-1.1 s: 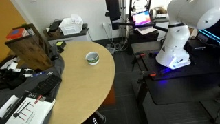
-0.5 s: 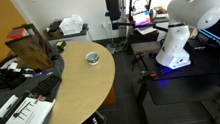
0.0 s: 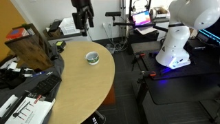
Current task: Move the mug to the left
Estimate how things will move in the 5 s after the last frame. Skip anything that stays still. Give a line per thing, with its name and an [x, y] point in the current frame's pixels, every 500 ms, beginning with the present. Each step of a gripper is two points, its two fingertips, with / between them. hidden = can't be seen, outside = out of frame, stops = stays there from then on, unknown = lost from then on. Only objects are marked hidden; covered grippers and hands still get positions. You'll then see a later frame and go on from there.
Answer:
white mug with green pattern: [92, 58] [92, 58] [92, 58] [92, 58] [92, 58] [92, 58] [92, 58] [87, 60] [83, 62] [87, 66] [89, 71]
gripper: [92, 27]/[86, 35] [85, 44]/[77, 52] [87, 48]/[79, 55] [88, 48]/[80, 55] [89, 54]/[82, 60] [89, 57]/[83, 62] [88, 58]/[85, 60] [86, 60]/[86, 61] [76, 63]/[76, 64] [84, 69]/[84, 70] [87, 74]/[86, 74]

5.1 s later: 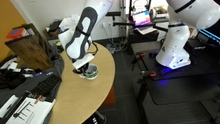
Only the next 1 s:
gripper: [86, 74]/[85, 75] [87, 74]/[84, 77] [86, 59]/[78, 66]

